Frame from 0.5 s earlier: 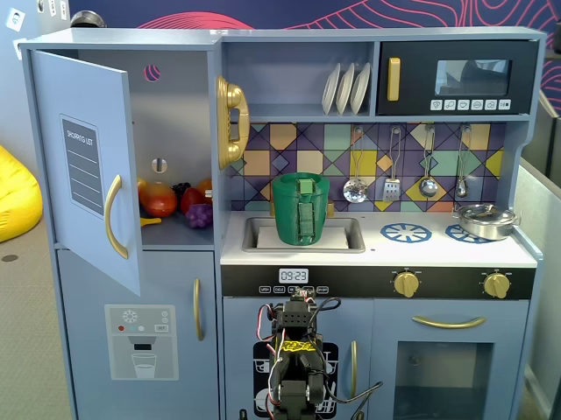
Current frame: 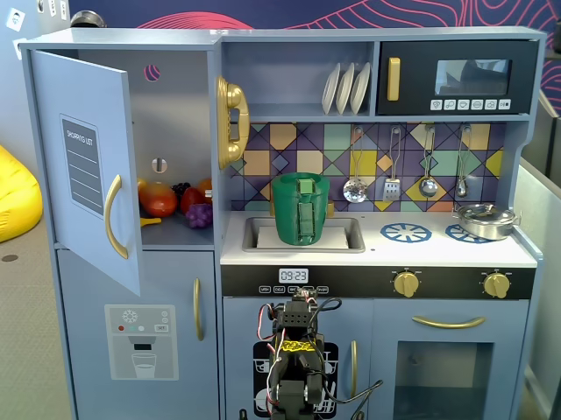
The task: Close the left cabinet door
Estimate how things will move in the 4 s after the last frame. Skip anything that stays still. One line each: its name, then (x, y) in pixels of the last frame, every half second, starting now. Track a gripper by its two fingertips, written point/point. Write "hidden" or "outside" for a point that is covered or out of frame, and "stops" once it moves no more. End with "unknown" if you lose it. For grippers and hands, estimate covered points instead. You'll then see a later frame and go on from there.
blue cabinet door with shopping list: (89, 166) (89, 166) (89, 166) (92, 165) (104, 158) (116, 151) (125, 146) stops
black robot gripper: (302, 308)/(294, 308) (222, 309)/(215, 314) (142, 309)/(137, 319) (85, 306)/(81, 320) (117, 288)/(111, 299) (150, 269)/(141, 278) (190, 260)/(180, 266) (260, 289)/(250, 291) (302, 306)/(293, 306)

